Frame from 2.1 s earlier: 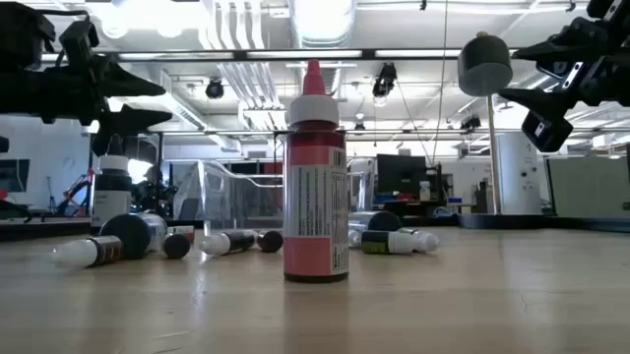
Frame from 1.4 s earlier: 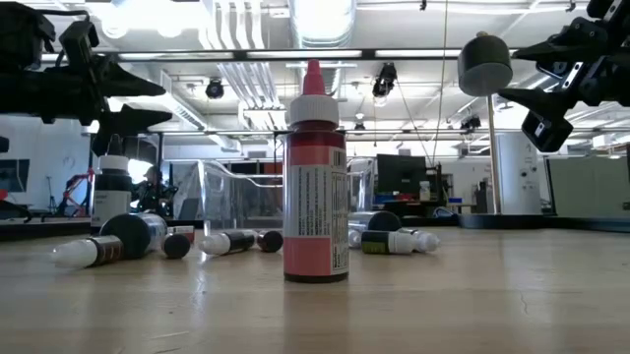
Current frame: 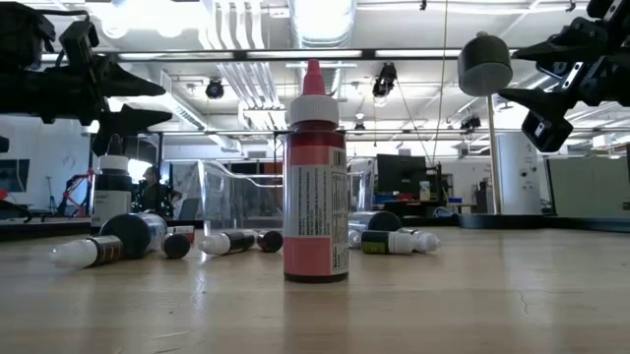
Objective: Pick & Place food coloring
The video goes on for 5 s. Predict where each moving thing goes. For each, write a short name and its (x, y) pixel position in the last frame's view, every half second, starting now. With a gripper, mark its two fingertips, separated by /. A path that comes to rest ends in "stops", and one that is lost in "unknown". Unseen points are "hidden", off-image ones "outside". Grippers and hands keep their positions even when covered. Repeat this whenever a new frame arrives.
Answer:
large purple food coloring bottle: (368, 224) (368, 224) (368, 224) (368, 224) (368, 224) (368, 224) (369, 224) (372, 199) (364, 101) (378, 95) (470, 187)
robot's right gripper: (513, 61)/(499, 93) (507, 63)/(496, 96) (483, 88)/(483, 117) (452, 137)/(467, 166) (395, 177)/(419, 198) (336, 193)/(376, 206) (338, 237)/(373, 240) (348, 222)/(366, 224) (340, 78)/(355, 86) (356, 82)/(369, 86) (443, 215)/(461, 220)

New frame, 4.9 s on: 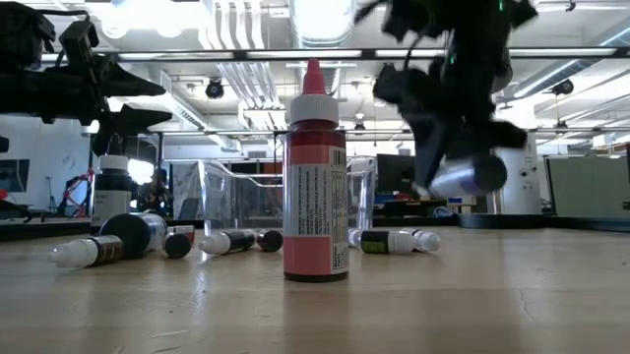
large purple food coloring bottle: (463, 177) (498, 229) (501, 229) (504, 229) (531, 228) (531, 230) (533, 230) (517, 219) (434, 174) (421, 166) (425, 180)
robot's right gripper: (425, 191)/(442, 196) (454, 238)/(483, 246) (439, 232)/(477, 243) (461, 239)/(484, 244) (472, 235)/(479, 237) (458, 227)/(490, 235) (471, 237)/(503, 244) (476, 235)/(491, 238) (399, 138)/(410, 141) (407, 146)/(420, 148) (420, 162)/(436, 163)

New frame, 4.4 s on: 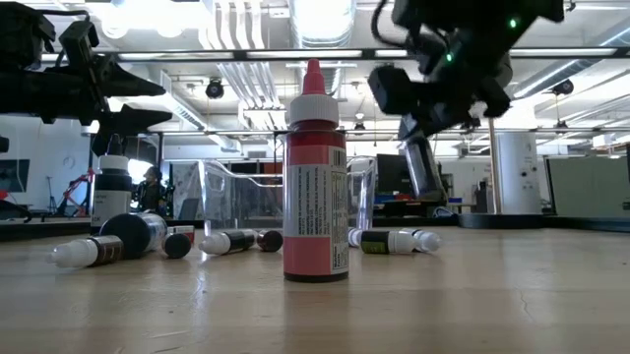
large purple food coloring bottle: (420, 163) (424, 178) (428, 192) (430, 201) (430, 201) (429, 200) (428, 200) (427, 200) (425, 195) (415, 171) (381, 129)
robot's right gripper: (402, 138)/(415, 138) (418, 158)/(434, 160) (420, 164)/(439, 166) (446, 153)/(475, 157) (422, 170)/(461, 180) (411, 170)/(444, 175) (415, 168)/(437, 167) (417, 170)/(440, 169) (421, 174)/(436, 173) (423, 173)/(434, 173) (382, 81)/(391, 84)

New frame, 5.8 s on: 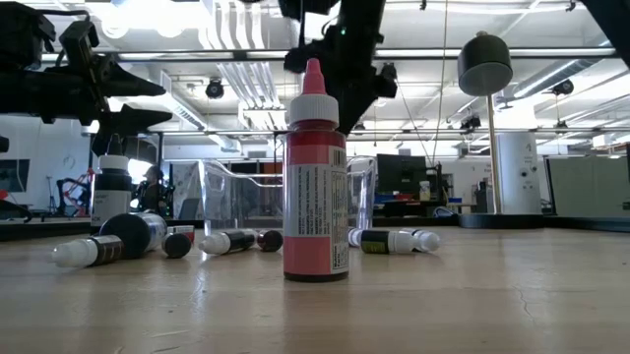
small dark bottle with white cap: (417, 240) (417, 240) (417, 240) (417, 240) (417, 240) (417, 240) (435, 239) (434, 239) (379, 150) (324, 62) hidden
robot's right gripper: (333, 140)/(340, 140) (344, 155)/(356, 155) (348, 137)/(364, 137) (407, 118)/(424, 128) (409, 191)/(436, 199) (405, 219)/(436, 228) (425, 246)/(456, 253) (438, 250)/(450, 252) (390, 182)/(397, 186) (320, 61)/(326, 67) (288, 102)/(299, 111)

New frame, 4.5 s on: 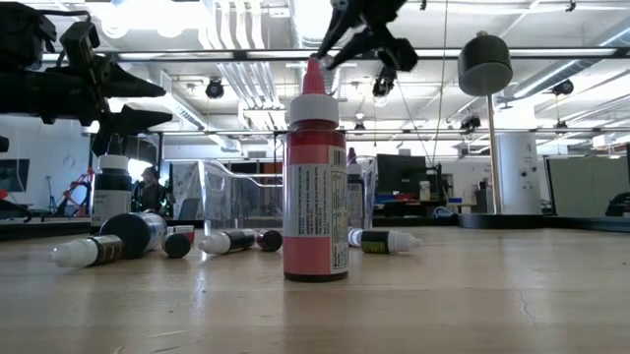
small green-labeled bottle: (390, 242) (390, 242) (390, 242) (390, 242) (390, 242) (390, 242) (391, 242) (385, 241) (374, 240) hidden hidden
robot's right gripper: (320, 61)/(326, 67) (288, 102)/(299, 111) (348, 103)/(363, 115) (434, 123)/(446, 136) (391, 171)/(404, 192) (391, 227)/(397, 229) (399, 250)/(405, 250) (398, 252)/(402, 252) (389, 245)/(390, 245) (365, 220)/(368, 221) (352, 227)/(374, 237)

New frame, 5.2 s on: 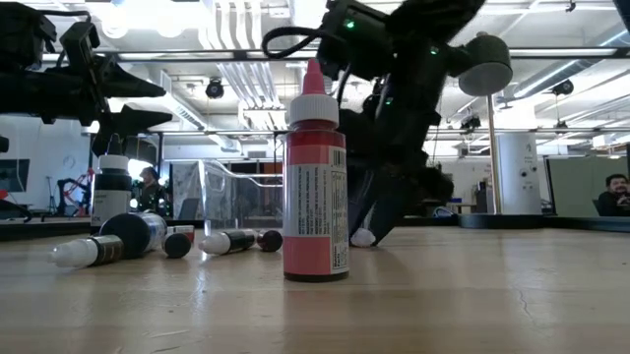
large red food coloring bottle: (315, 181) (315, 181) (315, 181) (315, 181) (315, 181) (315, 181) (315, 181) (315, 181) (315, 181) (308, 179) (312, 138)
robot's right gripper: (349, 249)/(370, 254) (365, 244)/(372, 244) (290, 86)/(297, 92) (299, 86)/(313, 101) (377, 63)/(345, 78) outside/(297, 30) (302, 55)/(272, 87) (311, 91)/(289, 114) (312, 101)/(293, 118) (314, 122)/(304, 130) (307, 93)/(311, 96)

